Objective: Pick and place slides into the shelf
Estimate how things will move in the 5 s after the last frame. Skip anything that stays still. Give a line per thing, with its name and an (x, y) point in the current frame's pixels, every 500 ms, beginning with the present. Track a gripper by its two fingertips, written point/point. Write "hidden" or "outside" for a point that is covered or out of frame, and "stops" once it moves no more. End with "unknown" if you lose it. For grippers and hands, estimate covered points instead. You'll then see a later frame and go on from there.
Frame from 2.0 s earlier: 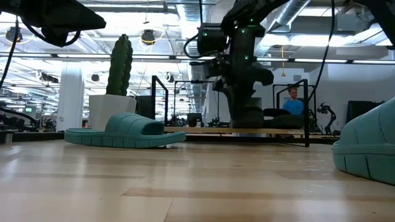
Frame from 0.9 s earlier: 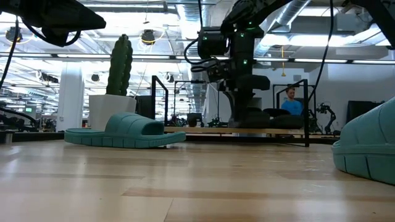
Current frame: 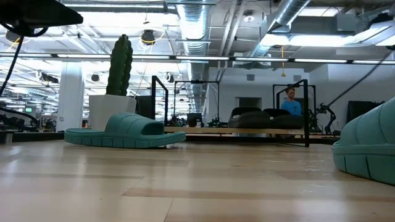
robot's left gripper: (83, 18)/(83, 18) (88, 26)/(88, 26) (83, 11)/(83, 11) (86, 12)/(86, 12) (86, 11)/(86, 11) (144, 12)/(144, 12) (196, 17)/(196, 17) (212, 70)/(212, 70) (215, 102)/(215, 102) (221, 105)/(221, 105) (226, 117)/(226, 117)
robot's right gripper: outside (249, 50)/(249, 50) (260, 110)/(260, 110) (260, 114)/(260, 114) (258, 112)/(258, 112) (249, 65)/(249, 65) (267, 66)/(267, 66) (284, 59)/(284, 59) (304, 29)/(304, 29) stops

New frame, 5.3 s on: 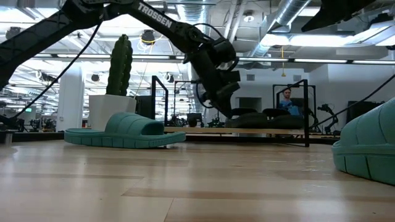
robot's left gripper: (231, 115)/(231, 115) (235, 113)/(235, 113) (216, 117)/(216, 117) (232, 114)/(232, 114) (227, 116)/(227, 116) (228, 72)/(228, 72) outside (146, 3)/(146, 3) (118, 27)/(118, 27) (111, 31)/(111, 31) (105, 48)/(105, 48)
robot's right gripper: (302, 30)/(302, 30) (301, 31)/(301, 31) (301, 31)/(301, 31) (301, 31)/(301, 31) (301, 31)/(301, 31) (301, 33)/(301, 33) (282, 34)/(282, 34) (262, 42)/(262, 42) (247, 69)/(247, 69) (198, 89)/(198, 89) (183, 117)/(183, 116)

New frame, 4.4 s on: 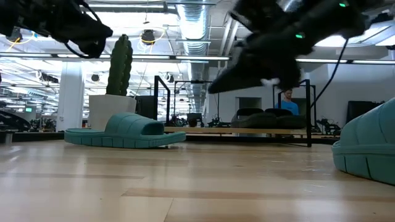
green slide sandal: (125, 132) (125, 132) (125, 132) (125, 132) (125, 132) (166, 134) (195, 133) (215, 133) (217, 136) stops
robot's left gripper: (111, 31)/(111, 31) (106, 45)/(106, 45) (105, 48)/(105, 48) (108, 46)/(108, 46) (106, 48)/(106, 48) (106, 49)/(106, 49) (106, 49)/(106, 49) (106, 49)/(106, 49) (106, 50)/(106, 50) (119, 55)/(119, 55) (145, 87)/(145, 87)
robot's right gripper: (209, 92)/(209, 92) (188, 113)/(188, 113) (183, 121)/(181, 115) (171, 122)/(168, 116) (163, 148)/(161, 142) (205, 151)/(205, 150) (255, 140)/(255, 140) (283, 135)/(275, 133) (288, 117)/(280, 112) (255, 66)/(256, 61) (276, 14)/(279, 13)

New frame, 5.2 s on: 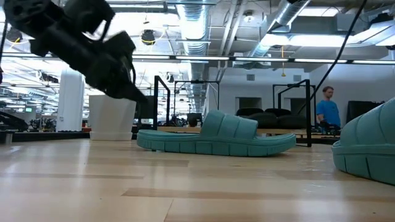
green slide sandal: (217, 136) (217, 136) (217, 136) (220, 134) (222, 136) (222, 136) (222, 136) (222, 136) (223, 136) (228, 136) (228, 136)
robot's left gripper: (148, 100)/(148, 100) (161, 124)/(161, 124) (156, 140)/(156, 140) (143, 140)/(143, 140) (185, 82)/(185, 82) (165, 117)/(165, 117) (159, 126)/(159, 126) (154, 145)/(154, 145) (170, 149)/(170, 149) (194, 114)/(194, 114) (176, 120)/(176, 120)
robot's right gripper: (290, 3)/(292, 3) outside outside outside outside outside outside outside outside outside (288, 28)/(288, 28)

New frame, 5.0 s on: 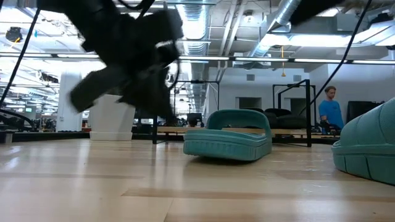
robot's left gripper: (176, 120)/(176, 120) (134, 79)/(134, 79) outside outside outside outside outside outside outside outside outside
robot's right gripper: (288, 28)/(288, 28) (238, 84)/(238, 83) (217, 88)/(217, 90) (201, 73)/(212, 93) (211, 77)/(221, 95) (216, 125)/(226, 134) (222, 163)/(229, 165) (220, 163)/(225, 165) (210, 164)/(223, 162) (206, 178)/(225, 174) (218, 179)/(218, 178)

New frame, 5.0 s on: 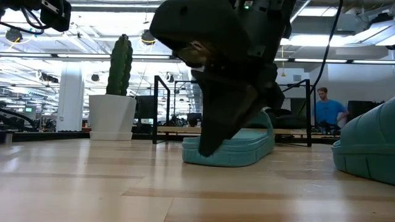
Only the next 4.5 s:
green slide sandal: (228, 139) (248, 118) (242, 85) (220, 58) (213, 53) (204, 56) (202, 68) (204, 75) (206, 69) (208, 57)
robot's right gripper: (218, 176)/(218, 176) (234, 109)/(234, 109) (226, 40)/(226, 40) (218, 7)/(218, 7) (207, 10)/(207, 10) (201, 27)/(201, 27) (200, 43)/(200, 43) (199, 51)/(199, 51) (200, 51)/(200, 51) (202, 33)/(202, 33)

